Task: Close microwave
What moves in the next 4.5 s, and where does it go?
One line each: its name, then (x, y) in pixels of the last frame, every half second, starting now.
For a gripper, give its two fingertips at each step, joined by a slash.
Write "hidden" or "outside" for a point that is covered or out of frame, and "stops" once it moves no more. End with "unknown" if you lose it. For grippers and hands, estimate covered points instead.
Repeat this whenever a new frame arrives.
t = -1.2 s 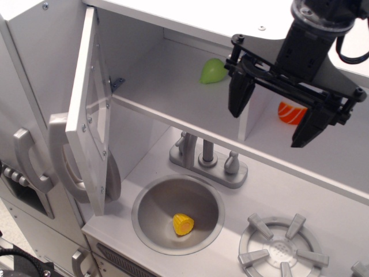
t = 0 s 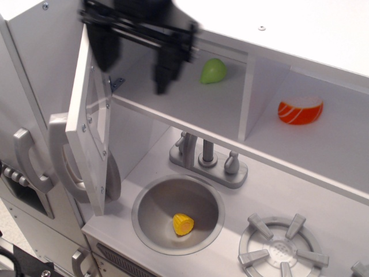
white microwave door with gray handle: (90, 114) (90, 114) (90, 114) (110, 113) (144, 101) (157, 95) (157, 95) (159, 93) (164, 87) (171, 78)
black two-finger gripper: (104, 71)/(160, 93) (50, 79)/(104, 96) (52, 92)/(106, 105) (89, 102)/(142, 113) (153, 89)/(211, 98) (142, 113)/(200, 128) (91, 145)/(142, 167) (94, 133)/(141, 151) (118, 117)/(163, 131) (135, 109)/(179, 121)

